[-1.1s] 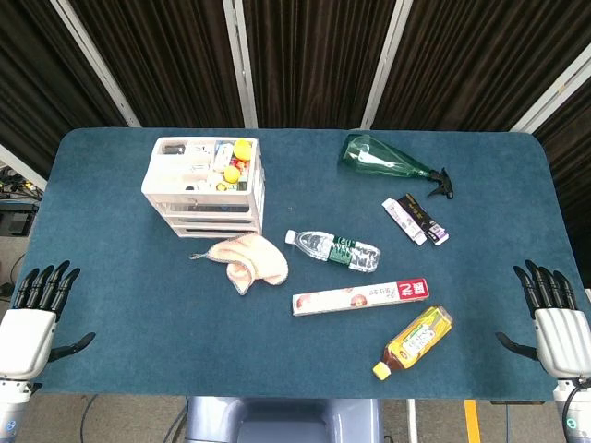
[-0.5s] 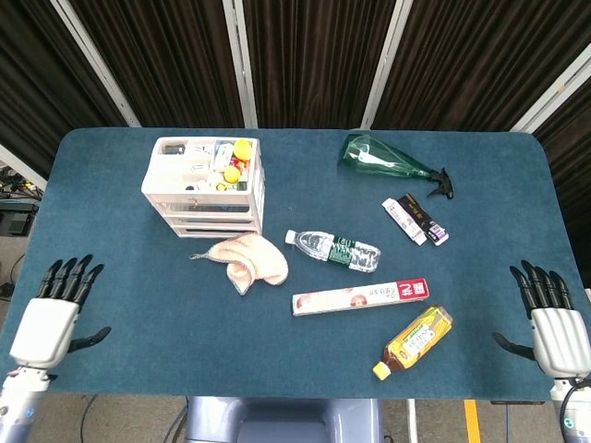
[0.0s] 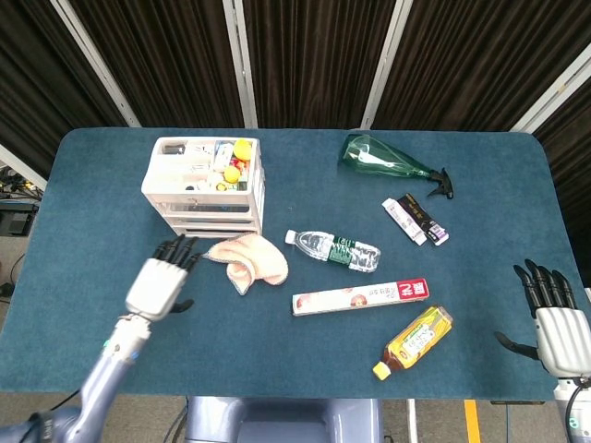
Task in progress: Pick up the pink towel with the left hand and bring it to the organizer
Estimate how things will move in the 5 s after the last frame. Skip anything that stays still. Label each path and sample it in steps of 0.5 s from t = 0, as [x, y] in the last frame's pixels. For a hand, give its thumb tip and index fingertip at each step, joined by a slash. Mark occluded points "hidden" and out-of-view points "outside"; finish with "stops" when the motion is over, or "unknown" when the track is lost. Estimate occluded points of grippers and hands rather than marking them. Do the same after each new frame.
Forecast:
pink towel: [248, 260] [248, 260] [245, 264] [238, 277] [244, 266] [249, 261] [238, 256] [221, 251] [225, 256] [231, 256] [235, 255]
left robot hand: [193, 302]/[199, 255] [238, 292]/[248, 251] [259, 285]/[267, 255] [260, 281]/[263, 263] [259, 284]/[270, 270] [259, 286]/[274, 278] [249, 283]/[263, 274] [235, 284]/[248, 275] [238, 287]/[251, 279] [245, 287]/[258, 278] [249, 285]/[262, 277]
right robot hand: [495, 333]/[514, 266] [501, 333]/[524, 267] stops

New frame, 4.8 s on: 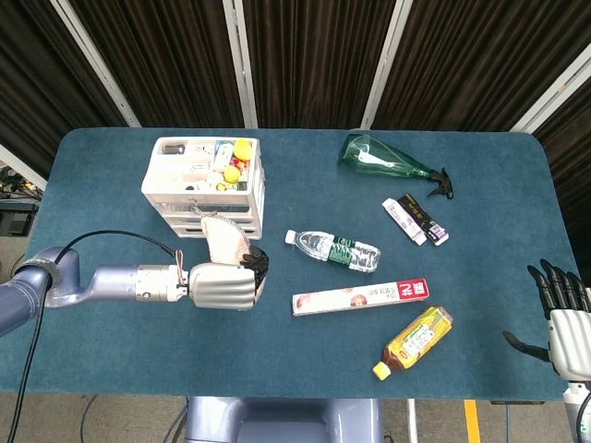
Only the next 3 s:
left robot hand: [248, 286]/[260, 278] [250, 283]/[263, 275] [256, 282]/[270, 273] [261, 283]/[275, 274] [259, 278]/[272, 268] [252, 290]/[272, 288] [233, 313]/[264, 311]

